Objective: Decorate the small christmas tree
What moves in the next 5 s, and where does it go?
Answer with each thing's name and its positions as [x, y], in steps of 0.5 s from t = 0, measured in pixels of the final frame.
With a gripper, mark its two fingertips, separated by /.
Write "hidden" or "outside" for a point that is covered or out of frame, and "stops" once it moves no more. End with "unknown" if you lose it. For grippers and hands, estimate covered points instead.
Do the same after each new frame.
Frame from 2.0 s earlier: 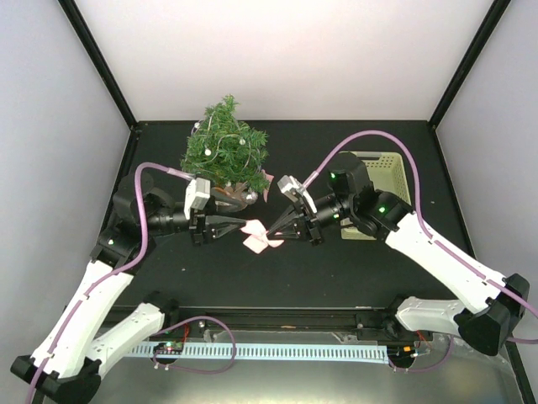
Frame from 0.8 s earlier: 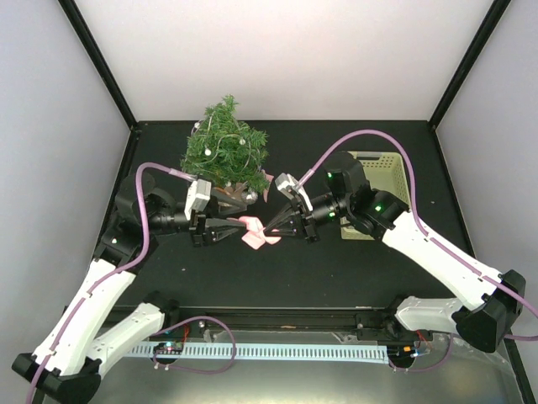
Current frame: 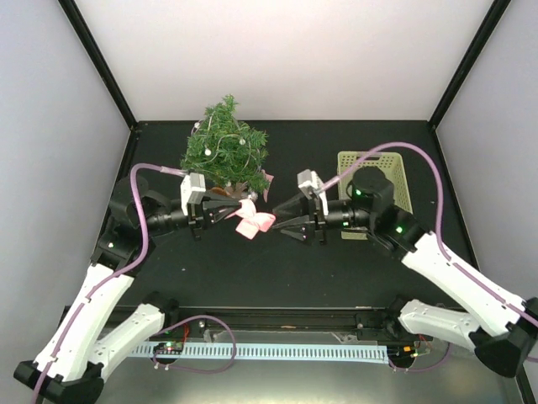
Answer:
pink ribbon bow: [251, 220] [225, 189] [222, 189] [218, 178] [212, 164] [205, 155] [204, 153] [204, 154] [204, 154] [206, 149] [204, 139]
robot's left gripper: [240, 203]/[240, 203] [211, 176]/[211, 176] [207, 174]/[207, 174] [193, 161]/[202, 167] [155, 157]/[177, 159] [176, 169]/[190, 171] [186, 160]/[194, 161] [197, 152]/[201, 152] [201, 152]/[204, 152] [187, 149]/[193, 150] [189, 149]/[195, 149]
robot's right gripper: [273, 229]/[274, 213] [268, 206]/[272, 190] [237, 188]/[239, 176] [235, 183]/[235, 183] [220, 160]/[220, 160] [215, 151]/[215, 151] [215, 152]/[215, 152] [217, 153]/[217, 153] [217, 153]/[217, 153] [217, 149]/[217, 149] [216, 139]/[217, 139]

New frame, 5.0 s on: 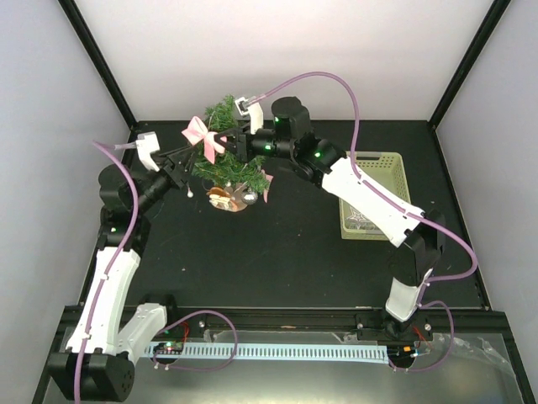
robot's left gripper: [190, 148]/[196, 149] [205, 151]/[209, 151] [210, 151]/[214, 151] [211, 152]/[215, 152] [207, 150]/[211, 151] [207, 150]/[212, 150] [207, 149]/[212, 150] [183, 135]/[194, 136] [168, 142]/[181, 141] [186, 138]/[195, 139] [191, 136]/[191, 136]
robot's right gripper: [216, 138]/[217, 138] [215, 145]/[217, 145] [215, 147]/[220, 144] [224, 151]/[232, 147] [221, 150]/[228, 145] [219, 150]/[226, 145] [219, 150]/[221, 148] [215, 146]/[215, 146] stops

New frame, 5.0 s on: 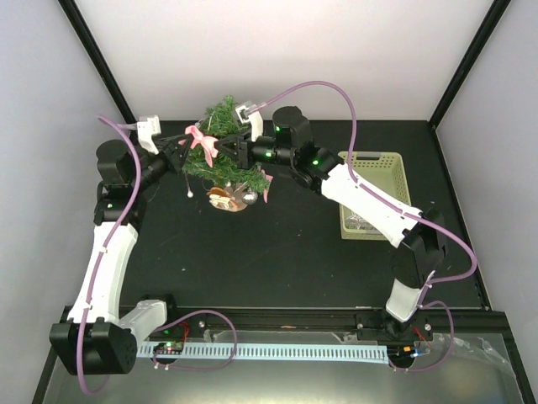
robot's left gripper: [190, 136]/[191, 136] [190, 124]/[190, 124] [193, 125]/[198, 125] [184, 125]/[194, 124] [186, 127]/[193, 127] [178, 140]/[196, 142] [164, 161]/[198, 167] [173, 183]/[206, 193] stops
robot's right gripper: [216, 145]/[216, 145] [215, 142]/[215, 142] [220, 137]/[220, 137] [219, 138]/[222, 136] [218, 140]/[225, 137] [242, 140]/[257, 131] [311, 141]/[345, 135] [357, 172]/[372, 177] [374, 200]/[381, 206] [374, 206]/[378, 212] [370, 207]/[374, 215]

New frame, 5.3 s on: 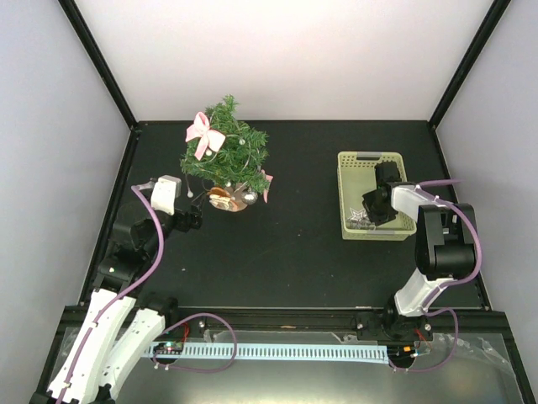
silver star topper: [360, 216] [366, 207] [371, 181] [361, 169] [317, 175] [293, 180] [289, 182] [289, 184] [283, 182] [279, 181] [275, 180]
robot's left gripper: [171, 184]/[205, 194] [166, 184]/[201, 192] [179, 180]/[208, 191] [197, 172]/[220, 190] [234, 176]/[246, 193] [260, 176]/[269, 192] [273, 181]/[280, 191] [278, 185]/[278, 185] [265, 180]/[265, 180] [256, 175]/[256, 175] [259, 179]/[259, 179]
robot's right gripper: [369, 210]/[371, 216] [376, 200]/[377, 202] [383, 166]/[385, 167] [376, 157]/[378, 158] [320, 155]/[322, 155] [294, 164]/[296, 164] [293, 165]/[295, 165] [291, 166]/[296, 165] [310, 188]/[321, 173] [284, 211]/[292, 193] [279, 198]/[286, 187]

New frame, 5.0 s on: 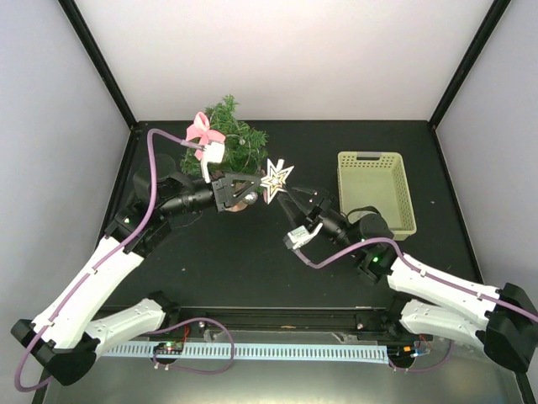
silver star topper: [275, 180] [274, 184] [280, 120] [273, 81] [258, 72] [245, 70] [239, 76] [237, 80] stops
robot's left gripper: [259, 180]/[259, 180] [259, 184]/[261, 185] [211, 167]/[230, 186] [193, 187]/[223, 206] [186, 188]/[219, 207] stops
robot's right gripper: [279, 197]/[286, 186] [280, 188]/[281, 187] [289, 134]/[290, 134] [279, 81]/[279, 81] [257, 84]/[257, 84] [247, 71]/[247, 71] [243, 85]/[243, 85] stops

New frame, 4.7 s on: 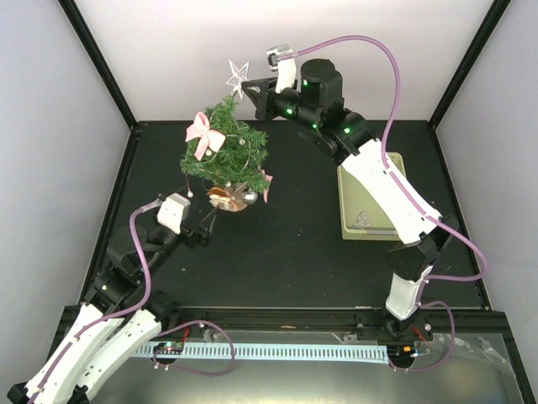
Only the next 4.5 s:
robot's right gripper: [244, 85]/[244, 85] [244, 89]/[244, 89] [243, 88]/[243, 88] [242, 88]/[242, 88] [241, 89]/[241, 89] [240, 92]/[240, 92] [240, 93]/[240, 93] [238, 94]/[242, 92] [237, 112]/[258, 103] [299, 134]/[331, 125]

